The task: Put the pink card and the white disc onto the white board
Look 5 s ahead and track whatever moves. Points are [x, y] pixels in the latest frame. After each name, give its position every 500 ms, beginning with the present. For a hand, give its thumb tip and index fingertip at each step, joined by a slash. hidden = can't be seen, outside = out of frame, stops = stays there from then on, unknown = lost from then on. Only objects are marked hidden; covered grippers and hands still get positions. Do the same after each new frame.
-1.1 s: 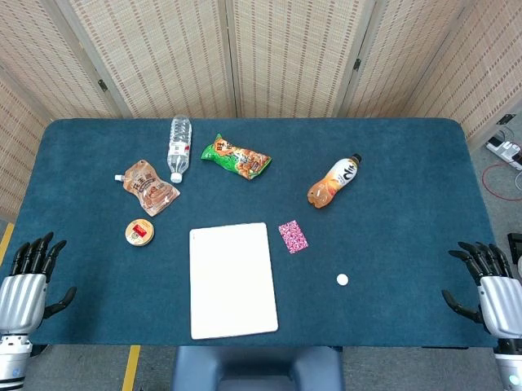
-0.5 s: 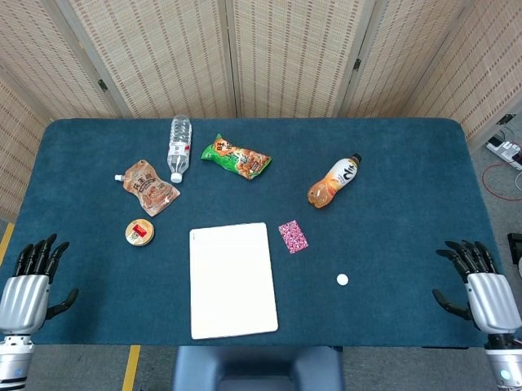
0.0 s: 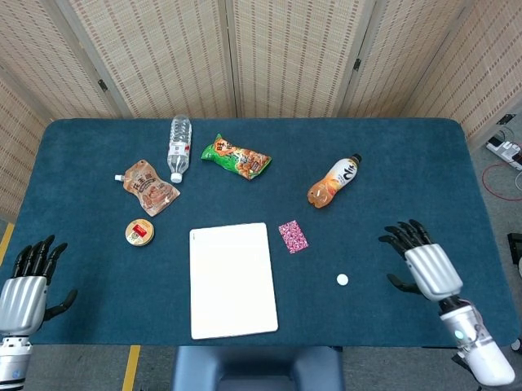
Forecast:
pink patterned card: [293, 236] [293, 236] [293, 236] [293, 236] [293, 236] [293, 236] [286, 240] [270, 249] [243, 266] stops
left robot hand: [76, 291]/[66, 244] [68, 295]/[57, 248] [67, 296]/[56, 250] [65, 296]/[54, 251] [65, 297]/[54, 251] [65, 298]/[54, 252] [65, 299]/[54, 253] [64, 300]/[53, 254] [62, 301]/[51, 254] [67, 298]/[56, 252] [72, 297]/[63, 250]
right robot hand: [388, 276]/[379, 239] [331, 261]/[313, 220] [306, 255]/[286, 218] [298, 254]/[281, 222] [298, 253]/[282, 223] [298, 253]/[282, 223] [292, 256]/[275, 226] [279, 264]/[258, 234] [261, 278]/[233, 247] [295, 276]/[268, 241] [336, 288]/[318, 260]

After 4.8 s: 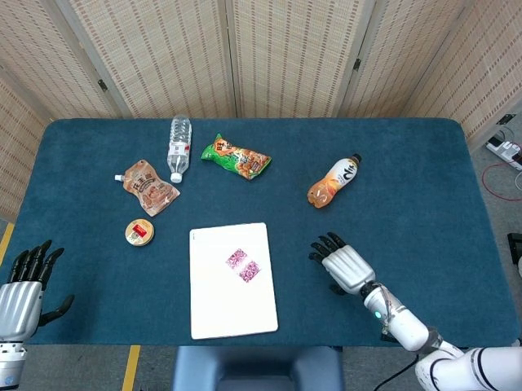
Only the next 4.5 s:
small white disc: hidden [343, 279] [343, 279] [343, 279] [343, 279] [339, 278] [315, 274] [269, 267] [249, 264] [245, 263]
right robot hand: [330, 287]/[310, 257] [344, 289]/[330, 266] [347, 289]/[336, 271] [345, 288]/[336, 273] [344, 287]/[337, 274] [341, 286]/[333, 272] [318, 281]/[308, 267] [272, 274]/[260, 260] [253, 270]/[232, 247] [289, 253]/[265, 219]

